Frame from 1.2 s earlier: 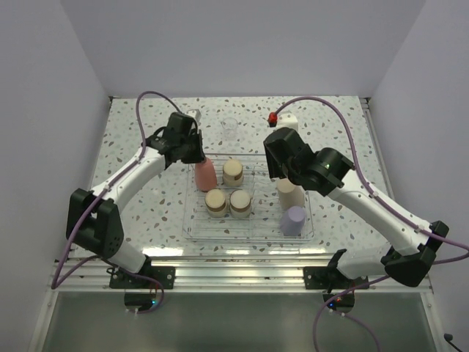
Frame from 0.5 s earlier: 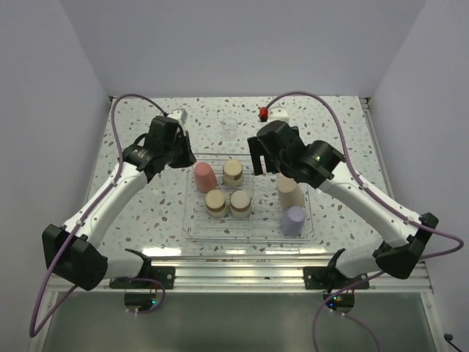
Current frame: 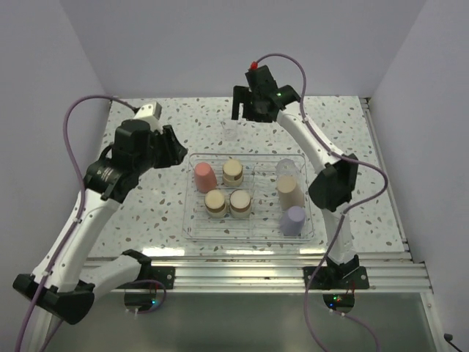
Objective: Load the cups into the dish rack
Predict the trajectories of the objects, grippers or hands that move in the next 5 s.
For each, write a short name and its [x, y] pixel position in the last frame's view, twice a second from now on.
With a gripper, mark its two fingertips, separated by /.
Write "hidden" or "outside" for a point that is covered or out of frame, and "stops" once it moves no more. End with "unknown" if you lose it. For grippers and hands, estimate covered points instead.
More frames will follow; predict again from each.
clear plastic cup: [229, 128] [229, 128] [231, 129] [246, 105] [255, 101] [250, 116] [249, 114] [247, 115] [233, 123] [213, 166] [204, 197]
robot's left gripper: [172, 152]/[186, 150] [161, 168]/[182, 165] [169, 172]/[189, 170] [178, 160]/[202, 158] [191, 114]/[216, 114] [220, 102]/[231, 104] [236, 111]/[239, 114] [243, 115]/[243, 117] [231, 114]/[237, 116] [190, 165]/[203, 168] [196, 203]/[208, 209]
robot's right gripper: [233, 118]/[255, 120] [232, 128]/[249, 131] [236, 131]/[240, 132] [248, 116]/[249, 117] [262, 100]/[263, 101] [254, 115]/[254, 116] [249, 117]/[250, 118] [246, 119]/[246, 120] [249, 120]/[262, 134] [275, 135]/[298, 143] [277, 151]/[300, 159]

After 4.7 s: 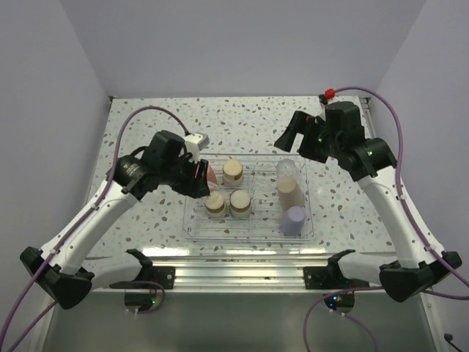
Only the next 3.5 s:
clear plastic cup: [206, 186] [203, 202] [200, 217] [200, 224] stops
robot's left gripper: [196, 186]/[208, 191] [194, 209]/[206, 215] [194, 220]/[206, 226] [198, 217]/[210, 223] [197, 216]/[217, 225] [205, 178]/[229, 188] [149, 154]/[177, 149] [128, 187]/[152, 177]
robot's right gripper: [276, 143]/[300, 151] [277, 153]/[301, 160] [279, 156]/[303, 163] [280, 160]/[305, 166] [281, 163]/[306, 167] [281, 164]/[307, 167] [280, 157]/[306, 159] [296, 164]/[321, 166]

